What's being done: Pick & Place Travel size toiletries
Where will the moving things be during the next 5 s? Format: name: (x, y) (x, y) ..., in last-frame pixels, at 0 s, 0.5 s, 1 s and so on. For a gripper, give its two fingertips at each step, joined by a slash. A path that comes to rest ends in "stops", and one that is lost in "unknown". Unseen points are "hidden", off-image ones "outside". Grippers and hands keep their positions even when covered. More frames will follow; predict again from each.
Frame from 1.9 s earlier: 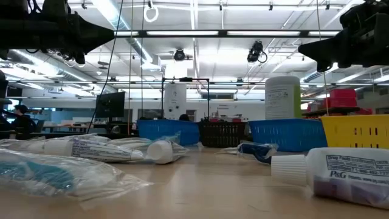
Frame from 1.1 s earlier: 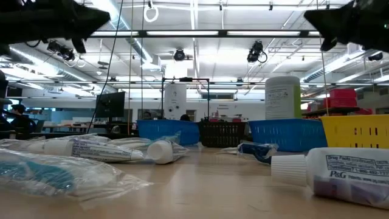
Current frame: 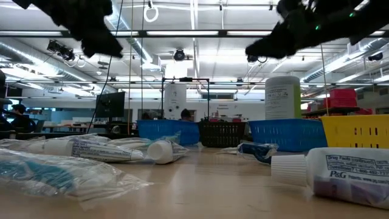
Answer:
wrapped blue toothbrush: (70, 142) (70, 142) (70, 142) (69, 141) (127, 90) (165, 73) (173, 104) (179, 122) (181, 125) stops
robot's left gripper: (121, 62)/(121, 55) (102, 107)/(105, 103) (86, 138)/(94, 136) (96, 143)/(97, 142) (160, 74)/(160, 74) (178, 63)/(179, 63) (181, 115)/(182, 116) (182, 118)/(186, 118) (183, 81)/(187, 79) (159, 44)/(160, 40) (163, 57)/(164, 53)
robot's right gripper: (244, 53)/(244, 56) (237, 73)/(237, 75) (236, 70)/(236, 72) (234, 66)/(235, 68) (234, 65)/(235, 67) (234, 64)/(235, 66) (233, 63)/(234, 65) (234, 65)/(235, 67) (234, 65)/(235, 67) (237, 45)/(233, 55) (274, 3)/(260, 26)

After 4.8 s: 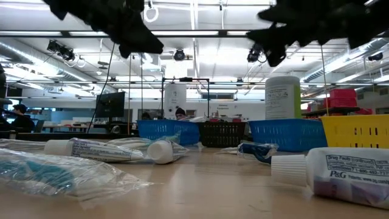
dark blue razor: (265, 155) (265, 155) (265, 155) (265, 155) (265, 155) (265, 155) (266, 155) (271, 141) (269, 111) (250, 91) (213, 44)
robot's left gripper: (163, 53)/(164, 49) (163, 56)/(164, 52) (163, 56)/(163, 51) (163, 56)/(163, 51) (163, 56)/(163, 51) (163, 56)/(164, 51) (163, 56)/(164, 51) (163, 56)/(164, 51) (163, 56)/(164, 51) (168, 39)/(168, 33) (188, 34)/(187, 26)
robot's right gripper: (260, 14)/(249, 33) (268, 40)/(253, 58) (267, 131)/(248, 127) (264, 148)/(248, 144) (268, 148)/(254, 146) (261, 152)/(248, 150) (264, 156)/(257, 154) (259, 152)/(254, 151) (251, 150)/(250, 150) (232, 111)/(232, 111) (212, 66)/(212, 66)

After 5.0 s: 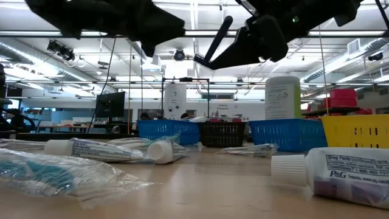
dark blue razor: (213, 44) (214, 43) (213, 42) (212, 43) (211, 49) (210, 61) (213, 70) (220, 88) (225, 112) hidden hidden
robot's left gripper: (188, 34)/(187, 26) (202, 63)/(201, 55) (201, 64)/(201, 59) (201, 64)/(201, 62) (200, 67)/(200, 66) (195, 78)/(196, 76) (198, 70)/(199, 70) (210, 88)/(210, 90) (221, 110)/(220, 113) (220, 109)/(218, 117) (212, 63)/(213, 64)
robot's right gripper: (212, 66)/(212, 66) (211, 66)/(211, 66) (210, 67)/(210, 67) (209, 67)/(209, 67) (207, 66)/(209, 66) (214, 70)/(216, 69) (247, 58)/(249, 58) (258, 67)/(259, 66) (260, 69)/(260, 67) (260, 69)/(260, 68) (260, 69)/(262, 71)

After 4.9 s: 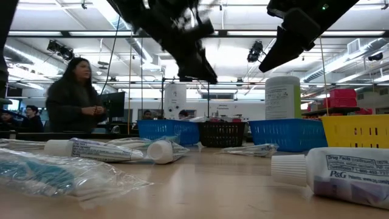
small clear plastic packet: (249, 150) (249, 150) (249, 150) (249, 150) (248, 128) (270, 116) (301, 119) hidden hidden hidden hidden
robot's left gripper: (217, 74)/(217, 78) (177, 53)/(176, 49) (159, 72)/(159, 67) (159, 72)/(160, 67) (159, 73)/(160, 68) (158, 74)/(160, 69) (158, 74)/(160, 69) stops
robot's right gripper: (260, 69)/(262, 70) (262, 72)/(263, 76) (233, 95)/(235, 101) (248, 150)/(250, 148) (256, 150)/(255, 149) (276, 85)/(275, 85) (307, 124)/(305, 122) (278, 89)/(277, 93) (368, 50)/(349, 74) outside outside

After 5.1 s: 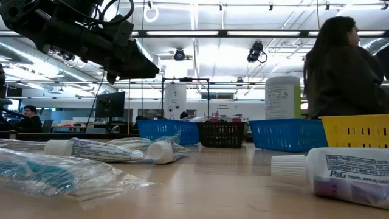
wrapped green toothbrush: (144, 144) (144, 144) (144, 144) (144, 144) (144, 144) (144, 144) (144, 144) (144, 144) (145, 143) (146, 143) (161, 111)
robot's left gripper: (156, 75)/(159, 71) (156, 75)/(159, 71) (156, 76)/(159, 71) (157, 75)/(160, 70) (165, 62)/(167, 55) (173, 49)/(175, 41) (177, 72)/(181, 67) (161, 118)/(168, 119) (137, 145)/(150, 145) (140, 148)/(145, 148) (157, 94)/(157, 94)
robot's right gripper: outside outside outside/(387, 102) outside/(371, 112) (277, 78)/(274, 72) (231, 65)/(234, 64) (237, 73)/(238, 72) (249, 82)/(249, 80) (249, 82)/(249, 80) (248, 82)/(248, 80) (252, 84)/(252, 81)

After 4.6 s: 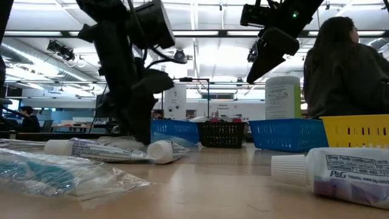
wrapped green toothbrush: (146, 143) (165, 103) (176, 86) (174, 101) (171, 117) stops
robot's left gripper: (146, 144)/(148, 144) (163, 83)/(163, 83) (179, 82)/(180, 82) (171, 108)/(173, 108) (177, 102)/(183, 103) (180, 48)/(183, 46) (144, 53)/(145, 50) (113, 83)/(115, 80) (76, 98)/(78, 92) outside outside
robot's right gripper: (249, 82)/(249, 80) (252, 84)/(252, 81) (253, 84)/(252, 82) (253, 84)/(253, 82) (258, 87)/(258, 84) (261, 88)/(261, 86) (266, 97)/(267, 96) (258, 97)/(259, 97) (245, 89)/(245, 88) (234, 84)/(232, 81) (228, 83)/(227, 83)

